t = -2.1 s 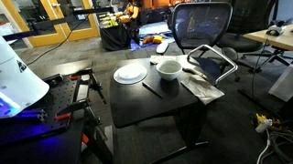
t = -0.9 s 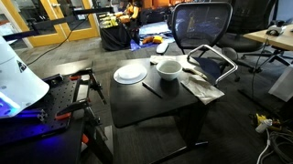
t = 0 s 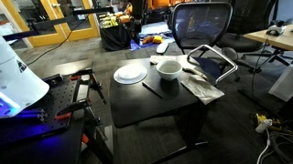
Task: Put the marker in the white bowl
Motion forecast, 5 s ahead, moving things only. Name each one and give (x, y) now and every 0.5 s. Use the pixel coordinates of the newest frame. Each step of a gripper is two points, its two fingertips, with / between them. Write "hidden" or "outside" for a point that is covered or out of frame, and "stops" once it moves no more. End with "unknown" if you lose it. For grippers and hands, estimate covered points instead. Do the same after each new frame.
gripper: (139, 32)/(142, 25) (142, 50)/(151, 41) (143, 59)/(154, 50) (142, 61)/(154, 52) (146, 68)/(160, 59) (144, 77)/(159, 68) (143, 83)/(158, 74) (142, 88)/(157, 81) (143, 91)/(158, 84) (146, 92)/(158, 87) (154, 90)/(156, 88)

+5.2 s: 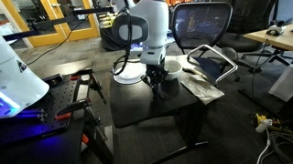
black marker: (154, 90) (160, 89) (169, 80) (172, 66) (175, 52) (177, 48) (177, 52) (176, 57) (174, 61) (174, 66) (174, 70)
gripper: (154, 90)/(156, 89) (160, 94)/(162, 93) (168, 82)/(171, 81) (176, 64)/(178, 63) (177, 51)/(178, 49) (176, 48)/(177, 47) (177, 53)/(179, 52) (175, 58)/(176, 57) (173, 62)/(175, 61) (172, 65)/(174, 63) (170, 66)/(177, 60)

